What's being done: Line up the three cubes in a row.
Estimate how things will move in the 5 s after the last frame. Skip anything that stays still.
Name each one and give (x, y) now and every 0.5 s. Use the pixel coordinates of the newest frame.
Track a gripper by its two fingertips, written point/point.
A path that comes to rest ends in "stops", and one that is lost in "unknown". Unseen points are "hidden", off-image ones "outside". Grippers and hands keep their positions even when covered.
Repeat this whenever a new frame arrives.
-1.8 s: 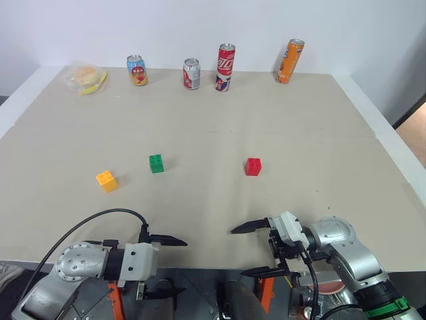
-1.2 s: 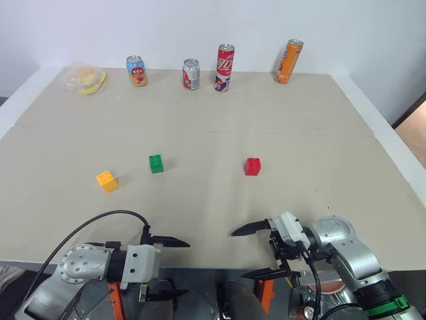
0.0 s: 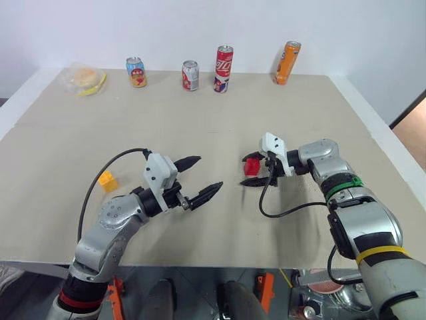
red cube: (253, 167) (249, 182) (246, 198) (243, 205) stops
left gripper: (201, 157)/(223, 182) (197, 175)/(213, 205) (193, 193)/(202, 229) (194, 194)/(203, 230) (195, 190)/(204, 225) (195, 187)/(205, 222) (194, 186)/(205, 221) (178, 156)/(202, 179) (138, 147)/(162, 145) (146, 154)/(164, 153) (160, 158)/(176, 159)
right gripper: (242, 161)/(240, 183) (237, 177)/(238, 196) (233, 194)/(237, 209) (230, 201)/(233, 215) (231, 199)/(232, 213) (232, 199)/(232, 214) (231, 197)/(232, 215) (226, 176)/(227, 207) (222, 143)/(216, 169) stops

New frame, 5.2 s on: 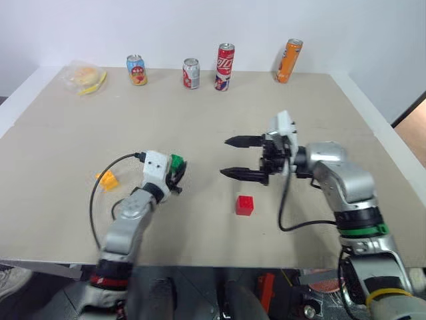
green cube: (176, 163) (194, 199) (197, 206) stops
yellow cube: (107, 181) (107, 181) (107, 181) hidden hidden hidden (107, 181) (116, 178) (108, 182) stops
left gripper: (170, 157)/(186, 161) (204, 193)/(206, 209) (206, 202)/(208, 216) (202, 181)/(209, 199) (194, 156)/(208, 179) (162, 134)/(187, 151) (91, 166)/(119, 162) (102, 171)/(120, 166) (98, 178)/(113, 173) (89, 176)/(111, 170) (82, 174)/(113, 167)
right gripper: (224, 142)/(220, 171) (236, 174)/(240, 209) (241, 178)/(242, 212) (238, 171)/(238, 205) (233, 163)/(233, 198) (223, 147)/(221, 182) (206, 141)/(207, 173) (201, 139)/(203, 172) (203, 141)/(203, 173) (204, 144)/(205, 175) (204, 145)/(204, 177)

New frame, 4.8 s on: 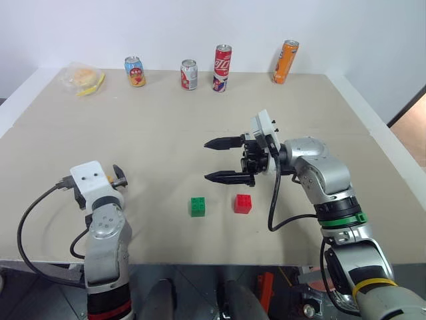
yellow cube: (105, 183) hidden hidden (89, 189) (89, 189) (132, 187) (161, 201) (159, 209) stops
left gripper: (83, 172)/(114, 165) (80, 177)/(112, 170) (78, 183)/(110, 176) (72, 183)/(105, 177) (75, 184)/(98, 179) (130, 180)/(142, 186) (167, 191)/(171, 206) (167, 201)/(167, 215) (165, 198)/(164, 222) (155, 160)/(165, 184) (134, 129)/(160, 135)
right gripper: (204, 145)/(204, 177) (204, 145)/(204, 176) (204, 145)/(204, 176) (203, 145)/(203, 176) (203, 145)/(203, 176) (213, 152)/(216, 185) (223, 163)/(228, 198) (228, 164)/(230, 199) (229, 161)/(230, 197) (237, 147)/(234, 179) (252, 130)/(237, 149)

